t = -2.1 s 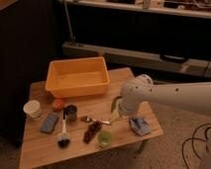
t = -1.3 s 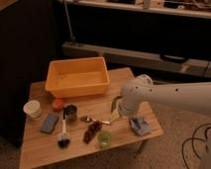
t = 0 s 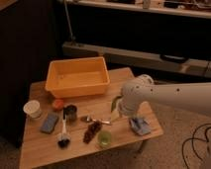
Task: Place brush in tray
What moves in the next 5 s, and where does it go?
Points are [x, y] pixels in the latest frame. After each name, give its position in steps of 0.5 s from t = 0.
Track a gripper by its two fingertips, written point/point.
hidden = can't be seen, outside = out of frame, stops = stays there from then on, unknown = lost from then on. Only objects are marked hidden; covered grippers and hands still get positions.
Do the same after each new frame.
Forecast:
robot's right gripper: [111, 120]/[131, 113] [98, 115]/[119, 108] [80, 121]/[101, 111] [66, 128]/[88, 116] [60, 129]/[83, 118] [58, 132]/[81, 120] [57, 133]/[80, 121] [49, 136]/[73, 124] [49, 140]/[72, 129] [51, 143]/[70, 134] [58, 141]/[64, 138]

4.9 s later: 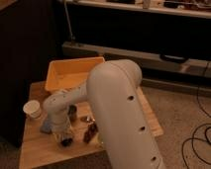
white dish brush with black bristles: [65, 130] [63, 129] [65, 126] [68, 122] [70, 118] [75, 108] [79, 98] [81, 90] [81, 85] [83, 81] [83, 82]
small metal cup: [71, 113] [71, 113] [71, 112] [76, 111] stops
robot's right gripper: [57, 142]/[65, 138] [60, 139]/[62, 138] [64, 136]/[65, 135] [69, 133]/[70, 132] [71, 128]/[73, 127] [72, 121]/[74, 120] [79, 107]/[80, 107] [80, 97]/[82, 97] [79, 94]/[81, 93] [81, 90]/[82, 90] [83, 89]/[84, 89]

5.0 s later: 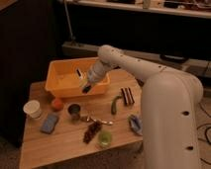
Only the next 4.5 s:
white dish brush with black bristles: [83, 82] [83, 81] [79, 79] [78, 78] [79, 81] [80, 82] [81, 83] [81, 83] [83, 83] [88, 83]
robot's right gripper: [83, 89]/[84, 89] [84, 88]/[85, 88] [78, 85]/[81, 85] [72, 85]/[86, 83] [70, 84]/[87, 83] [70, 84]/[87, 82] [70, 84]/[87, 82] [70, 84]/[87, 82] [70, 81]/[88, 77] [69, 77]/[88, 73]

